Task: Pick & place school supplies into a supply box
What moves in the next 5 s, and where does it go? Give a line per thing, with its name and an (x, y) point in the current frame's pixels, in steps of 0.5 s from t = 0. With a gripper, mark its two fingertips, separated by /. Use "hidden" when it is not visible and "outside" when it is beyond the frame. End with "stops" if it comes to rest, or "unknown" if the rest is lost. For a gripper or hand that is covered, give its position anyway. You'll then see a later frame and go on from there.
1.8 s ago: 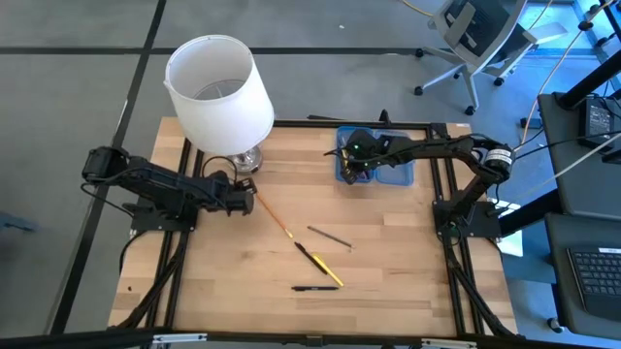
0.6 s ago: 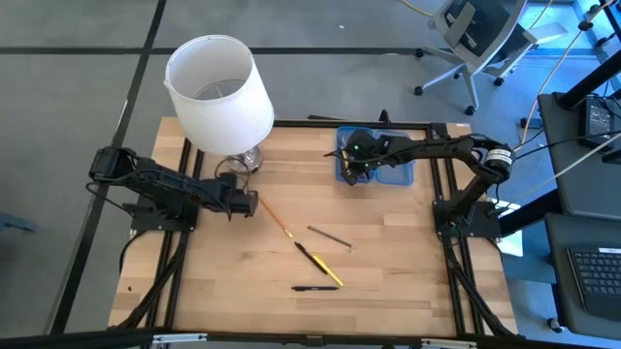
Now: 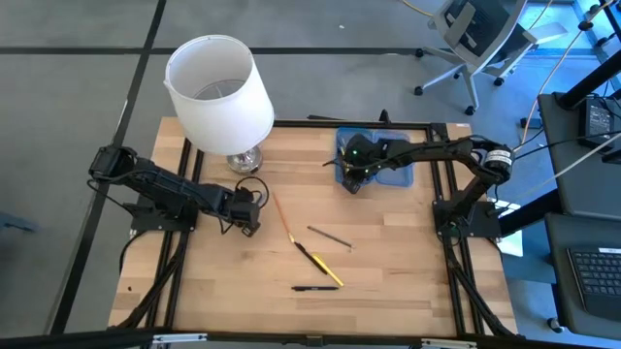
blue plastic supply box: (374, 157) (370, 166) (367, 174) (367, 174) (367, 174) (367, 174) (367, 174) (367, 174) (367, 170) stops
lavender pen: hidden hidden (284, 222) (305, 223) (312, 219) (315, 222) (322, 217) hidden (350, 169) stops
robot's left gripper: (241, 221)/(242, 221) (249, 221)/(249, 222) (275, 233)/(276, 234) (292, 233)/(292, 234) (303, 226)/(303, 227) (305, 224)/(305, 225) (298, 208)/(299, 213) (293, 210)/(295, 214) stops
robot's right gripper: (347, 179)/(350, 174) (330, 208)/(331, 202) (316, 225)/(315, 218) (312, 229)/(310, 222) (308, 229)/(306, 221) (307, 226)/(307, 224) (312, 220)/(312, 218) (335, 194)/(336, 193) (346, 170)/(347, 169) (349, 172)/(350, 171) (350, 175)/(351, 174)

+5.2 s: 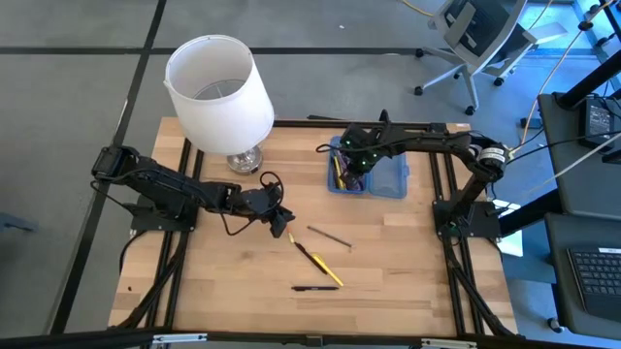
robot's left gripper: (292, 214)/(295, 217) (292, 214)/(295, 217) (292, 214)/(295, 217) (293, 216)/(295, 221) (301, 213)/(301, 218) (308, 218)/(308, 224) (317, 225)/(316, 231) (320, 232)/(319, 237) stops
robot's right gripper: (350, 175)/(351, 174) (351, 174)/(352, 173) (351, 172)/(355, 168) (338, 179)/(341, 172) (329, 207)/(330, 199) (338, 230)/(338, 222) (337, 232)/(337, 224) (337, 232)/(338, 224) (337, 232)/(338, 224) (338, 231)/(339, 223) (357, 226)/(355, 219)

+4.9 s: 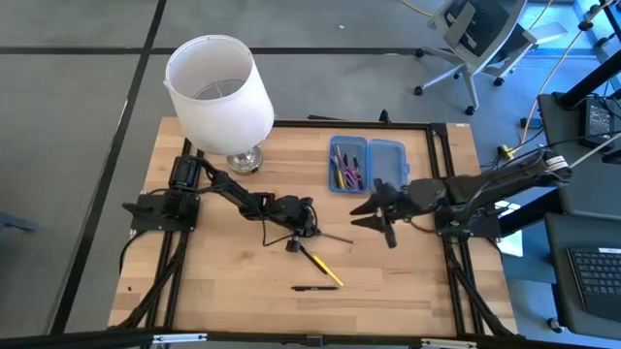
gray pencil: (331, 237) (332, 235) (338, 228) (341, 216) (345, 205) (348, 193) (348, 196) (347, 197) (347, 198) (346, 193) (348, 185)
robot's left gripper: (320, 233)/(320, 234) (321, 232)/(320, 232) (325, 226)/(325, 226) (329, 209)/(329, 210) (330, 201)/(330, 201) (330, 196)/(330, 197) (328, 200)/(328, 201) (328, 200)/(328, 201) (328, 200)/(328, 202) (331, 196)/(330, 202) (318, 211)/(318, 215)
robot's right gripper: (352, 223)/(350, 215) (363, 232)/(362, 224) (369, 223)/(369, 216) (388, 227)/(388, 218) (373, 219)/(374, 210) (351, 209)/(357, 193) (340, 211)/(344, 193) (340, 205)/(340, 194) (339, 200)/(340, 198) (340, 191)/(341, 189) (346, 175)/(346, 174)

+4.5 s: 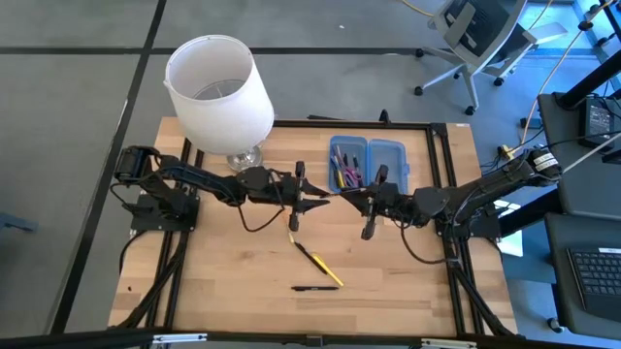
gray pencil: (346, 193) (348, 185) (350, 177) (351, 170) (353, 170) (353, 173) (352, 174) (352, 174) hidden hidden (350, 174)
robot's left gripper: (331, 196)/(330, 202) (318, 211)/(318, 215) (316, 214)/(317, 218) (304, 225)/(304, 229) (285, 227)/(283, 231) (287, 226)/(283, 231) (294, 226)/(290, 230) (290, 231)/(286, 235) (284, 239)/(282, 244) (288, 237)/(288, 237) (298, 233)/(297, 234)
robot's right gripper: (340, 191)/(341, 189) (346, 175)/(346, 174) (351, 167)/(352, 166) (351, 168)/(352, 167) (351, 171)/(353, 171) (349, 176)/(351, 175) (349, 176)/(351, 175) (347, 180)/(351, 177) (347, 178)/(351, 175) (328, 200)/(329, 194) (330, 227)/(329, 221)

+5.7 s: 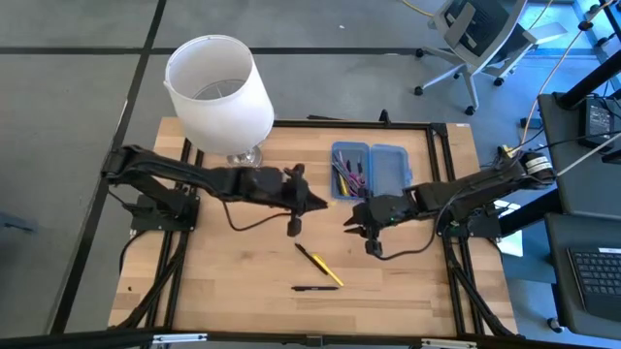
orange pencil with yellow eraser: (318, 208) (321, 207) (323, 207) (323, 207) (323, 207) (325, 201) (342, 188) (349, 178) (352, 177) (357, 179) (358, 179)
robot's left gripper: (327, 204)/(327, 204) (334, 201)/(334, 202) (334, 197)/(333, 198) (334, 197)/(334, 198) (335, 196)/(334, 199) (324, 191)/(323, 199) (296, 197)/(296, 203) (305, 222)/(304, 228) (303, 236)/(301, 242) (300, 243)/(298, 249) (300, 244)/(298, 250)
robot's right gripper: (345, 231)/(344, 225) (324, 226)/(323, 210) (321, 218)/(320, 201) (321, 215)/(320, 205) (320, 211)/(320, 209) (320, 204)/(320, 203) (336, 181)/(336, 180) (350, 166)/(352, 165) (350, 173)/(352, 172) stops

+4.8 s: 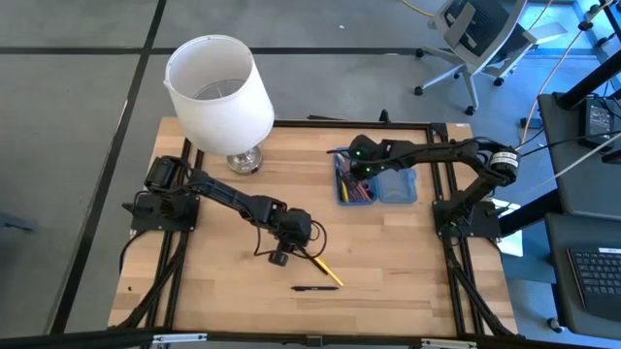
black pen: (310, 258) (310, 258) (312, 259) (315, 256) (320, 252) (325, 246) (342, 228) (359, 211) (368, 202) stops
yellow pen: (327, 269) (327, 269) (327, 269) (335, 258) (338, 253) stops
robot's left gripper: (299, 244)/(297, 250) (300, 245)/(298, 251) (300, 245)/(298, 251) (299, 247)/(298, 249) (296, 245)/(296, 247) (305, 240)/(305, 242) (319, 225)/(319, 227) (345, 211)/(345, 213) (350, 203)/(350, 206) stops
robot's right gripper: (351, 176)/(352, 175) (350, 177)/(352, 175) (348, 180)/(353, 177) (348, 171)/(352, 167) (346, 186)/(347, 181) (357, 188)/(356, 178) (384, 194)/(381, 184) (383, 201)/(383, 192) (357, 203)/(356, 194) stops

